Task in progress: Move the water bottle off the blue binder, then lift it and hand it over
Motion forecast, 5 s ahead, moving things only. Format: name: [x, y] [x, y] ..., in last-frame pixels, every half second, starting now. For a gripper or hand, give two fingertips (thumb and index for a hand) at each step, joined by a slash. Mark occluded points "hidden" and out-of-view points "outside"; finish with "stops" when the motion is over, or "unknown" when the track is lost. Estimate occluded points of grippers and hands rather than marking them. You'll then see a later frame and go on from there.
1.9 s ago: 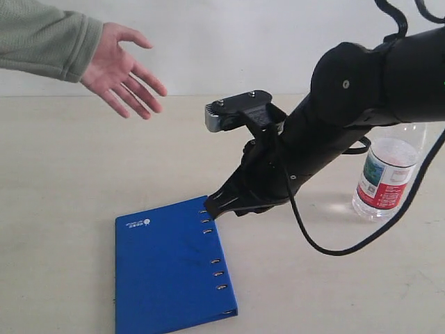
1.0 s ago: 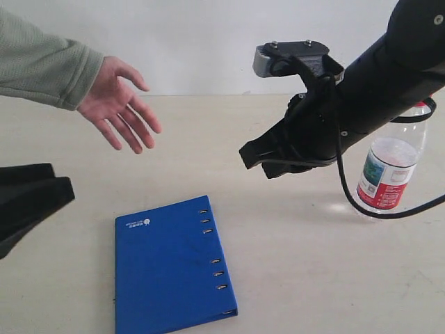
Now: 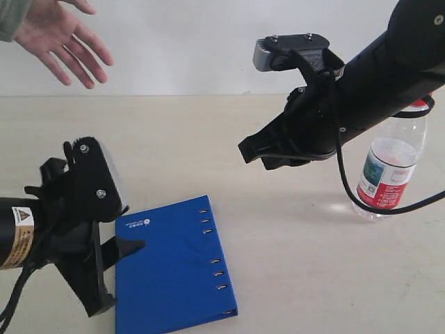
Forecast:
blue binder: [170, 266] [170, 266] [170, 266] [172, 265] [182, 264] [202, 261] [223, 257] [238, 255] [237, 255] [227, 255] [211, 246]
human hand: [95, 12]/[112, 63] [116, 13]/[135, 63] [138, 13]/[158, 63] [140, 14]/[161, 64] [135, 20]/[155, 69] [139, 41]/[157, 88] [140, 74]/[154, 116] [140, 87]/[152, 128] [145, 94]/[157, 137] stops
robot's left gripper: [125, 205]/[142, 239] [106, 249]/[141, 252] [109, 297]/[140, 291] [110, 274]/[140, 270] [137, 277]/[165, 274] [158, 259]/[184, 254] [171, 271]/[196, 267] [188, 251]/[212, 246] [188, 251]/[212, 246] [183, 250]/[207, 245] [217, 245]/[237, 238]
robot's right gripper: [265, 162]/[265, 162] [268, 164]/[269, 164] [268, 191]/[269, 191] [268, 210]/[269, 209] [269, 227]/[269, 227] [259, 240]/[260, 240] [255, 242]/[256, 242] [252, 244]/[253, 244] [291, 237]/[291, 237] [277, 260]/[277, 260] [261, 265]/[261, 265]

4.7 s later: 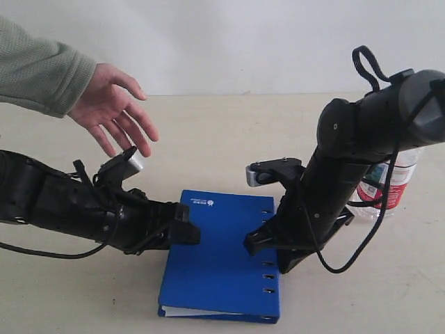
blue binder: [223, 255] [203, 240] [198, 235] [177, 233] [172, 229] [181, 210] [166, 220] [177, 196] [186, 178] [176, 227] [173, 257]
human hand: [145, 98]/[157, 139] [143, 93]/[154, 134] [141, 90]/[153, 131] [139, 84]/[148, 127] [137, 81]/[146, 123] [136, 81]/[146, 122] [133, 82]/[143, 123] [129, 78]/[140, 119] [128, 75]/[138, 117] [130, 78]/[140, 120] [132, 79]/[141, 120]
robot's left gripper: [184, 242]/[207, 238] [213, 245]/[233, 239] [193, 244]/[208, 242] [170, 197]/[184, 196] [164, 188]/[176, 185] [184, 160]/[194, 153] [157, 179]/[170, 174] [185, 148]/[195, 139] [192, 135]/[201, 123] [148, 217]/[162, 213] [169, 230]/[182, 224]
robot's right gripper: [275, 268]/[275, 268] [260, 263]/[260, 263] [257, 259]/[258, 259] [249, 203]/[282, 199] [249, 257]/[288, 260] [230, 226]/[264, 238] [241, 210]/[276, 219] [205, 232]/[233, 239] [217, 218]/[220, 218] [232, 214]/[232, 214] [185, 326]/[185, 326]

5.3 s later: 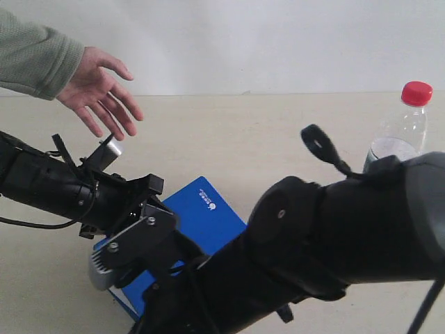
blue binder: [177, 253] [166, 244] [154, 235] [160, 228] [167, 192] [169, 185] [168, 184] [164, 178] [173, 167] [188, 167] [204, 169]
robot's left gripper: [169, 232]/[181, 225] [164, 242]/[176, 236] [162, 254]/[164, 253] [170, 243]/[172, 242] [173, 208]/[175, 206] [171, 195]/[173, 194] [172, 195]/[173, 194] [169, 190]/[170, 189] [172, 179]/[173, 177] [174, 175]/[175, 174] [202, 190]/[203, 189]
robot's right gripper: outside outside [217, 306]/[217, 305] [222, 236]/[266, 223] [220, 219]/[255, 208] [234, 194]/[235, 194] [253, 206]/[254, 206] [216, 222]/[270, 221] [233, 198]/[276, 204] [232, 147]/[272, 167] [212, 139]/[248, 167]

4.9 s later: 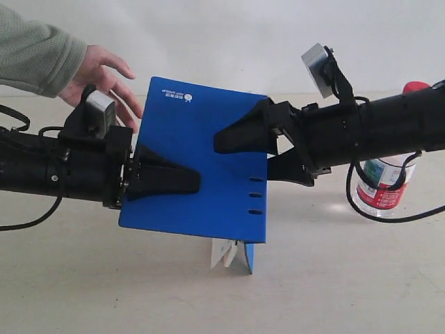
blue binder: [202, 169] [223, 176] [252, 191] [251, 199] [228, 198] [217, 195] [204, 184] [208, 165] [202, 121] [183, 96] [153, 87]
human hand: [133, 77]/[143, 117] [135, 80]/[144, 120] [135, 79]/[144, 118] [135, 78]/[143, 117] [134, 77]/[142, 116] [134, 77]/[142, 115] [133, 76]/[141, 115] [132, 75]/[141, 114] [137, 71]/[144, 105] [133, 46]/[145, 80] [113, 54]/[121, 78]
robot's left gripper: [200, 189]/[201, 188] [203, 212]/[212, 197] [182, 220]/[203, 199] [177, 223]/[198, 213] [186, 216]/[201, 204] [196, 221]/[198, 219] [196, 221]/[198, 219] [187, 215]/[189, 213] [155, 216]/[157, 216] [142, 284]/[143, 285] [140, 288]/[140, 289]
robot's right gripper: [214, 144]/[251, 171] [225, 159]/[269, 178] [224, 164]/[270, 180] [228, 204]/[280, 205] [201, 201]/[252, 209] [193, 206]/[238, 209] [198, 198]/[229, 200] [216, 186]/[226, 186] [219, 146]/[229, 147] [198, 117]/[207, 121] [163, 91]/[174, 96]

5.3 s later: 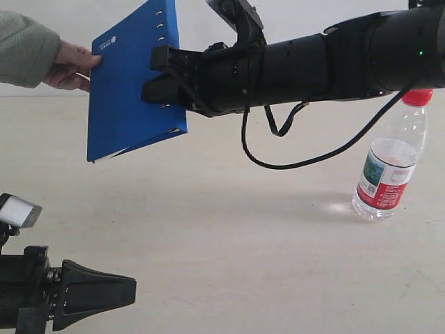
blue binder: [134, 82] [132, 81] [130, 78] [125, 89] [121, 97] [135, 99] [150, 100] [165, 100] [171, 90] [173, 88] [172, 79]
human hand: [101, 59]/[106, 77] [98, 57]/[103, 74] [96, 53]/[101, 70] [95, 59]/[99, 73] [96, 63]/[99, 77] [106, 64]/[108, 76] [117, 64]/[118, 75] [127, 63]/[127, 74] [132, 53]/[131, 64] [135, 50]/[133, 62] [132, 42]/[131, 55]
robot's left gripper: [139, 289]/[140, 291] [139, 296]/[140, 297] [109, 259]/[110, 260] [28, 194]/[31, 195] [24, 204]/[27, 205] [23, 204]/[26, 205] [21, 197]/[24, 198] [20, 193]/[22, 194] [17, 190]/[20, 191] [18, 190]/[20, 191] [3, 187]/[7, 188]
robot's right gripper: [143, 91]/[155, 96] [140, 90]/[152, 95] [140, 88]/[152, 93] [124, 82]/[164, 94] [149, 108]/[209, 94] [244, 41]/[248, 40] outside outside outside stops

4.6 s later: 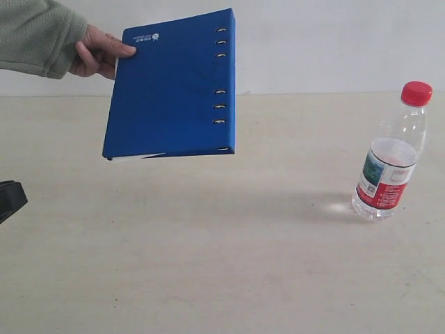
blue binder: [175, 88] [171, 77] [181, 87] [188, 97] [171, 104] [170, 114] [176, 131] [175, 126] [177, 126] [182, 121] [185, 117]
human hand: [136, 51]/[134, 63] [131, 40]/[130, 54] [141, 49]/[140, 62] [148, 58]/[146, 70] [130, 65]/[129, 77] [131, 71]/[130, 82] [138, 84]/[136, 95] [137, 81]/[135, 92] [137, 82]/[135, 93] stops
robot's left gripper: [17, 190]/[20, 190] outside/[3, 185] outside outside outside stops

